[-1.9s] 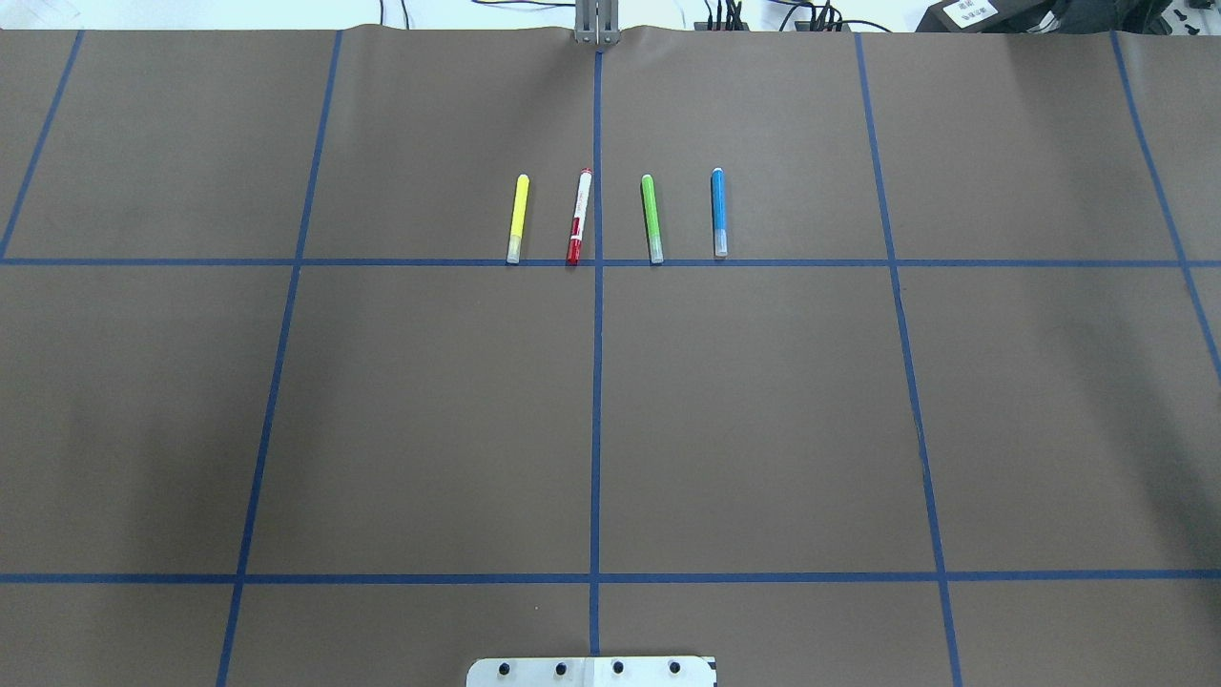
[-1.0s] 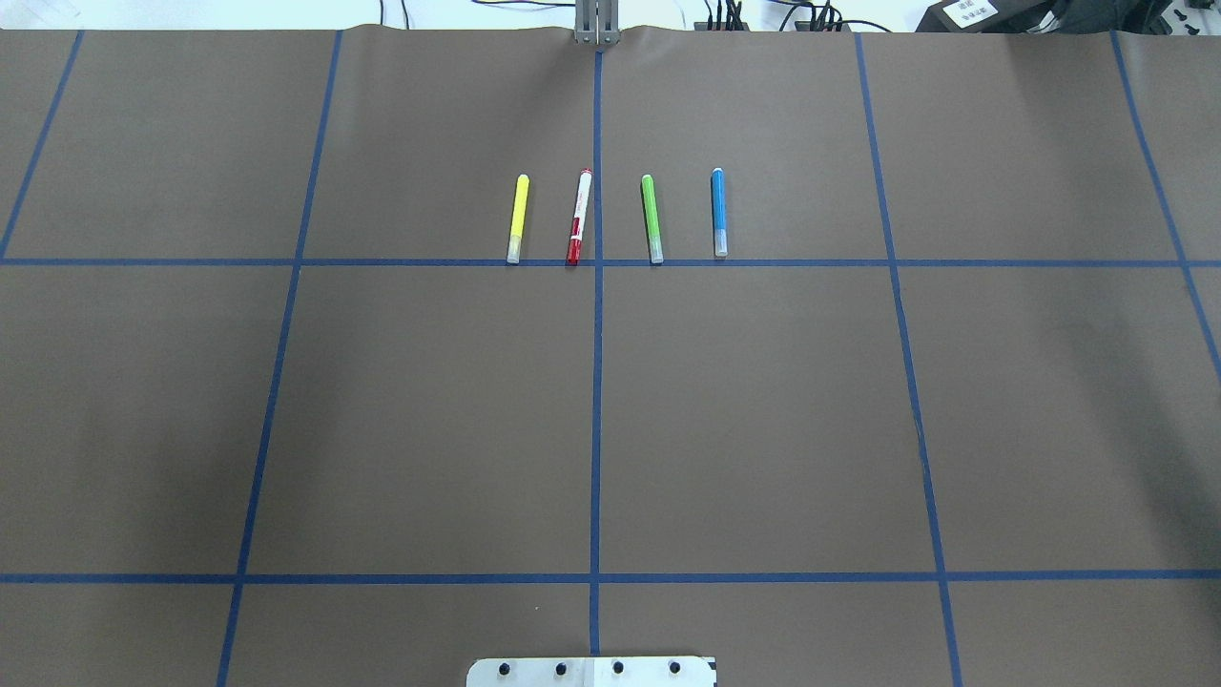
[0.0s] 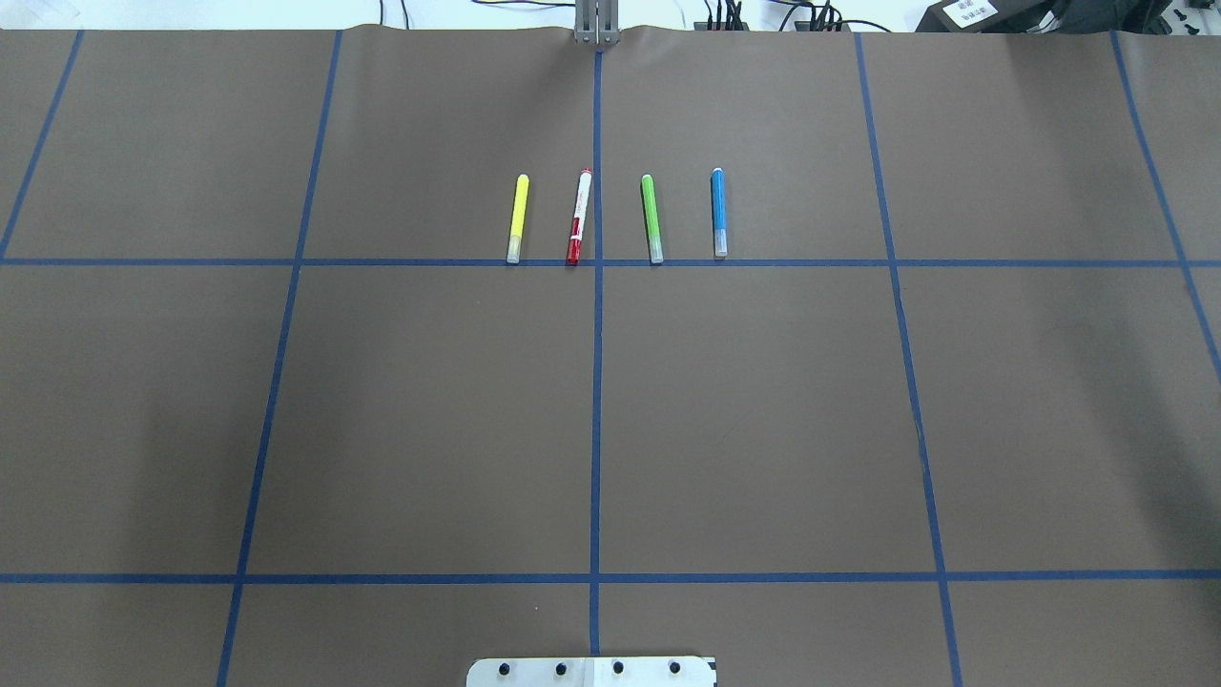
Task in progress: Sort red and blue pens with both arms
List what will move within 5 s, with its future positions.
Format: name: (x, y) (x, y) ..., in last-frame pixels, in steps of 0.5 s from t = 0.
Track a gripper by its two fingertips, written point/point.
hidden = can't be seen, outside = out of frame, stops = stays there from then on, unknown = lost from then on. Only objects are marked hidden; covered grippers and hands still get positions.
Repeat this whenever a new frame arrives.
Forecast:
left gripper: outside (118, 216)/(38, 198) (274, 209)/(200, 189) (422, 193)/(352, 174) (517, 179)/(453, 164) (560, 177)/(499, 163) (586, 177)/(530, 165) (598, 180)/(547, 170) (600, 183)/(558, 175) (594, 187)/(566, 181) (591, 188)/(573, 185)

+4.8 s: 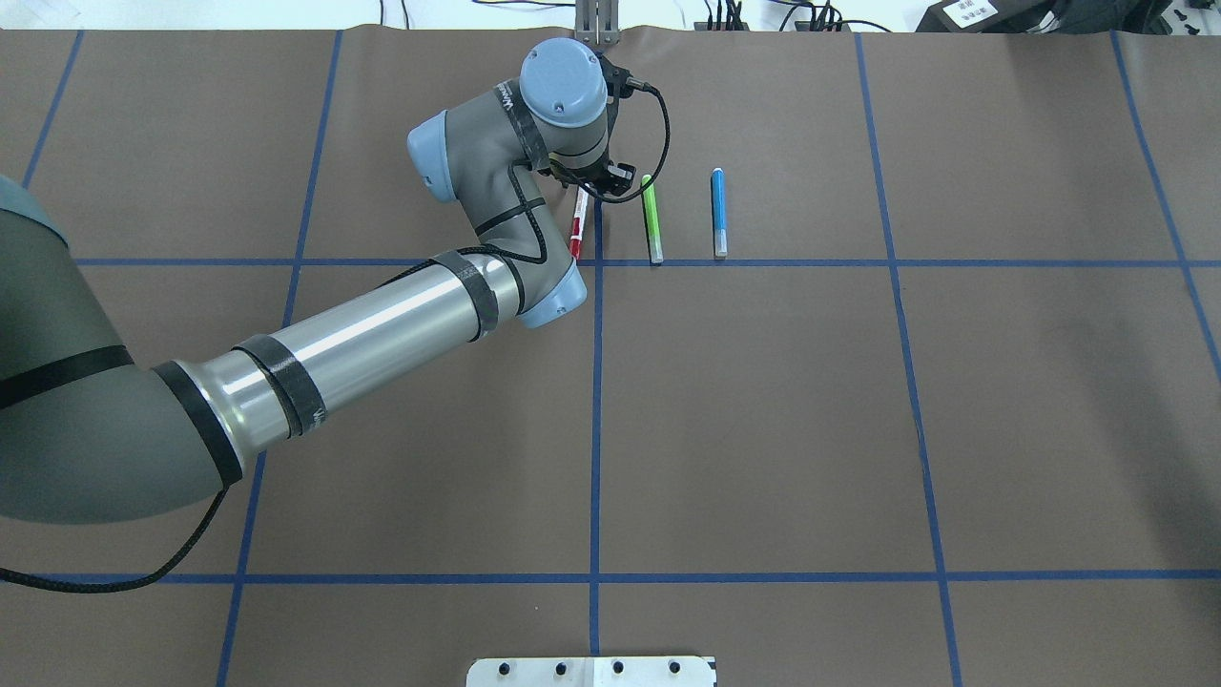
red and white pen: (580, 218) (579, 206) (576, 190) (541, 182) (393, 207) (181, 233) hidden hidden hidden hidden hidden
left gripper: (591, 189)/(572, 185) (590, 188)/(574, 184) (588, 174)/(572, 171) (555, 155)/(540, 151) (409, 173)/(393, 169) (196, 193)/(178, 190) outside outside outside outside outside

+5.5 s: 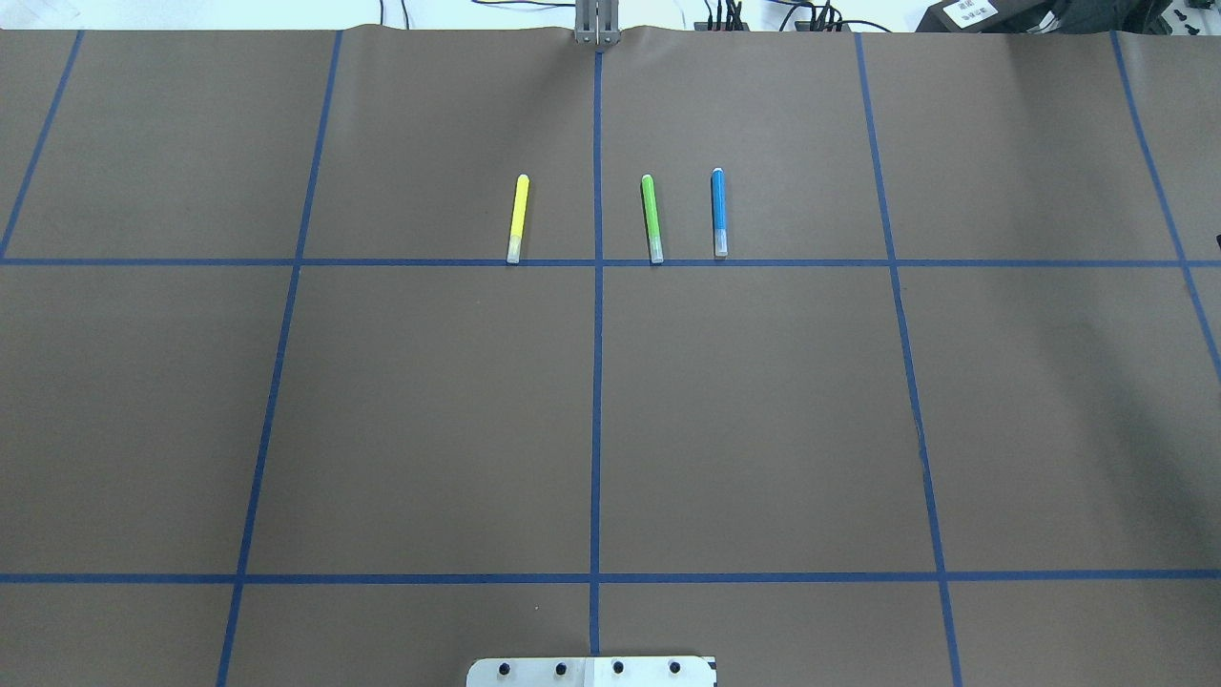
right gripper: outside outside outside outside outside outside outside (1208, 239)/(1219, 248) (1183, 228)/(1219, 237) (1093, 222)/(1163, 230) (930, 231)/(1006, 242)

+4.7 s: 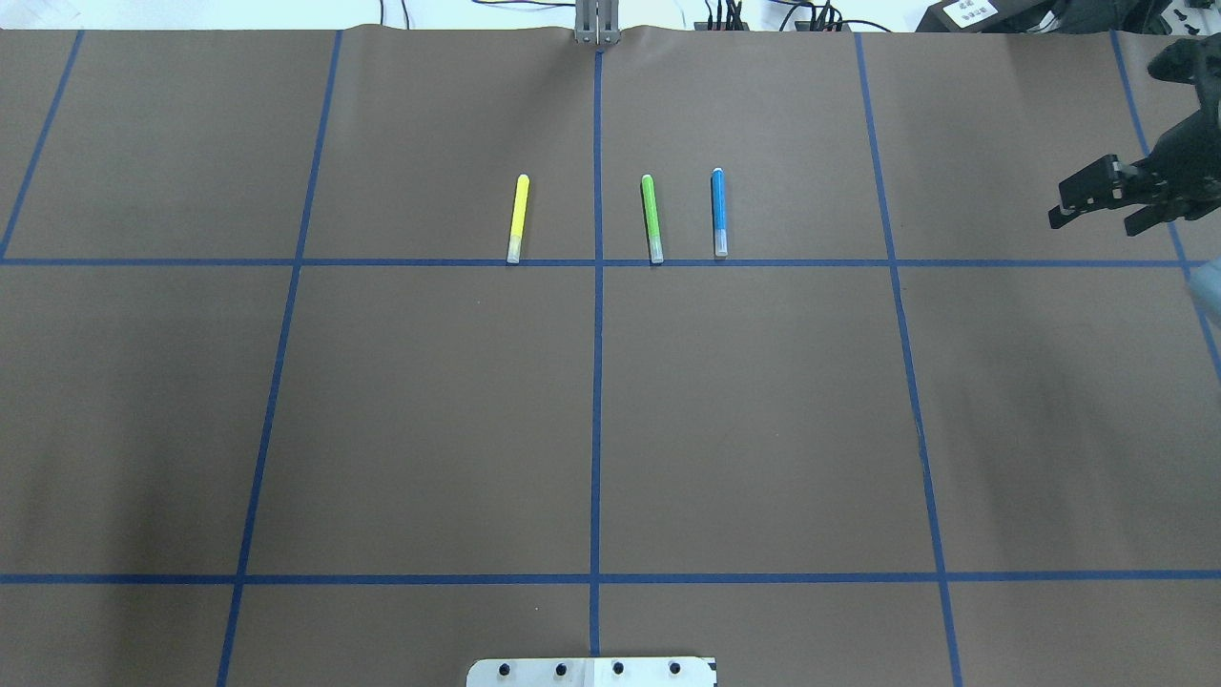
blue pen: (719, 214) (719, 214) (719, 214) (719, 214) (719, 214) (719, 214) (719, 214) (730, 193) (779, 180) (903, 183) (1042, 203)
right gripper: (1053, 223)/(1129, 231) (877, 234)/(953, 247) (797, 220)/(870, 233) (727, 204)/(796, 216) (691, 196)/(751, 205) (696, 198)/(741, 203) (709, 197)/(729, 199) (720, 175)/(739, 177) (771, 159)/(789, 161) (894, 162)/(911, 164) (1030, 179)/(1047, 179)

